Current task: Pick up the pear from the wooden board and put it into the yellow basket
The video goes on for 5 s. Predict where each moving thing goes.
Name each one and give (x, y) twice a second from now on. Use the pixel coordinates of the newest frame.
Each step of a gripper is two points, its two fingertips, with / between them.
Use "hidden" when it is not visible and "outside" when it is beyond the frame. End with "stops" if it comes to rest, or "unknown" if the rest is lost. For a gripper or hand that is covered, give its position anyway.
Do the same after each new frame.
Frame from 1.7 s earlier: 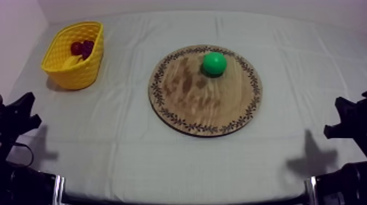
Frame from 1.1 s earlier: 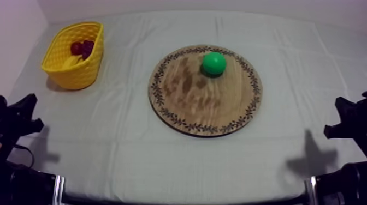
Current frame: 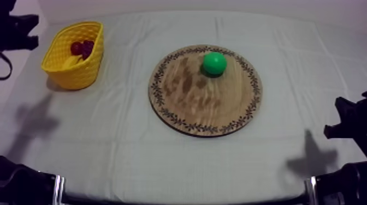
robot's left gripper: (38, 24)/(38, 24) outside outside (102, 2)/(102, 2) (115, 16)/(115, 16) (152, 14)/(153, 15) (192, 13)/(194, 14) (183, 28)/(215, 27) (195, 54)/(227, 52) (199, 65)/(226, 64) (200, 68)/(224, 67)

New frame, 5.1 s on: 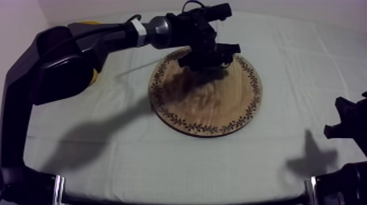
green toy pear: hidden hidden (211, 60) (198, 58) (185, 56) (118, 45) (67, 44) (60, 47) (69, 55) (79, 65) (83, 65)
robot's left gripper: (199, 66)/(224, 65) (195, 61)/(222, 58) (195, 59)/(220, 57) (195, 62)/(217, 63) (178, 59)/(202, 60) (110, 46)/(134, 45) (51, 44)/(73, 41) (55, 48)/(76, 45) (57, 53)/(88, 47) (55, 47)/(87, 36) (57, 38)/(66, 35)

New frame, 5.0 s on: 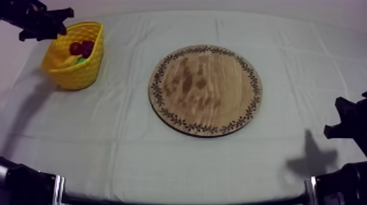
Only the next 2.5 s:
robot's left gripper: (57, 38)/(66, 35) (33, 44)/(34, 44) (11, 76)/(11, 76) (20, 99)/(20, 99) (26, 104)/(26, 104) (27, 103)/(27, 103)

